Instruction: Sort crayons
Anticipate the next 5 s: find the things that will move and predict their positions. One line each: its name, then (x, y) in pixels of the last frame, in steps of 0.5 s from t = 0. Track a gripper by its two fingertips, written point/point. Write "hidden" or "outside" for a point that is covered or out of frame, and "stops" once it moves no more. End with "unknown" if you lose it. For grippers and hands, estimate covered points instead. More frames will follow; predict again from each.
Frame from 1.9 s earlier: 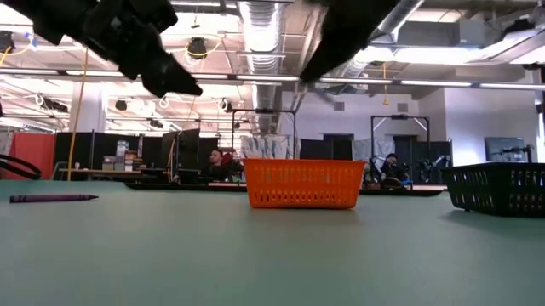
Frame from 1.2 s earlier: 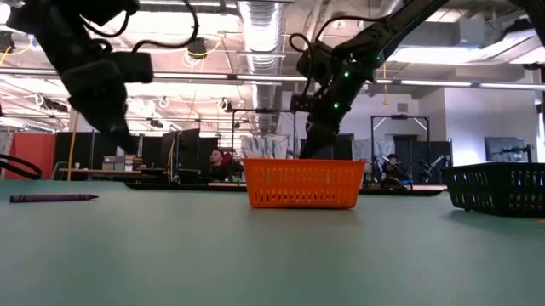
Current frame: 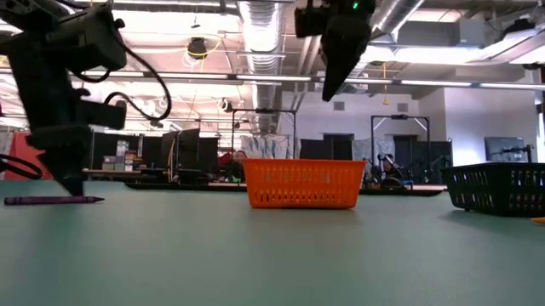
purple crayon: (54, 201) (50, 202) (55, 203) (107, 163) (295, 70) (456, 89) (513, 103) hidden hidden hidden hidden
orange crayon: (540, 220) (540, 220) (540, 220) (540, 220) (540, 220) (540, 220) (540, 220) (540, 220) (540, 220) (540, 220) (536, 206)
robot's left gripper: (83, 193)/(84, 195) (89, 179)/(82, 177) (71, 217)/(63, 224) (127, 161)/(127, 161) (318, 64)/(318, 64) (492, 71)/(492, 71) (536, 85)/(540, 82) (441, 85)/(446, 78) (264, 49)/(264, 47) (193, 47)/(193, 42) (155, 67)/(154, 63)
robot's right gripper: (326, 100)/(325, 101) (376, 49)/(373, 53) (441, 81)/(438, 83) outside/(542, 141) outside outside outside outside outside outside outside

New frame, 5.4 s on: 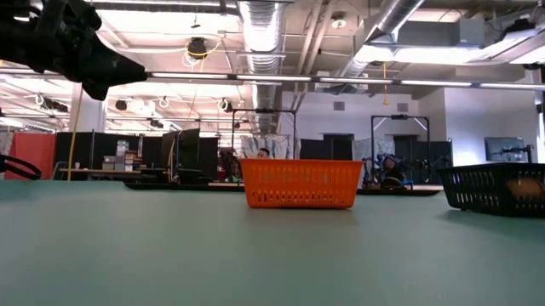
orange crayon: (530, 188) (342, 81) (285, 137) hidden hidden hidden hidden hidden hidden hidden hidden
robot's left gripper: (147, 74)/(145, 69) (146, 74)/(144, 69) (146, 72)/(143, 67) (146, 72)/(143, 67) (143, 58)/(140, 53) (144, 53)/(141, 47) (146, 67)/(143, 62) (145, 80)/(142, 75) (141, 95)/(137, 91) stops
robot's right gripper: outside (334, 80)/(334, 80) (287, 138)/(287, 138) (290, 126)/(289, 127) (350, 53)/(346, 59) (383, 65)/(380, 70) (405, 88)/(402, 92) (410, 96)/(408, 100) (413, 114)/(412, 117) (415, 122)/(414, 124) (416, 124)/(414, 126)

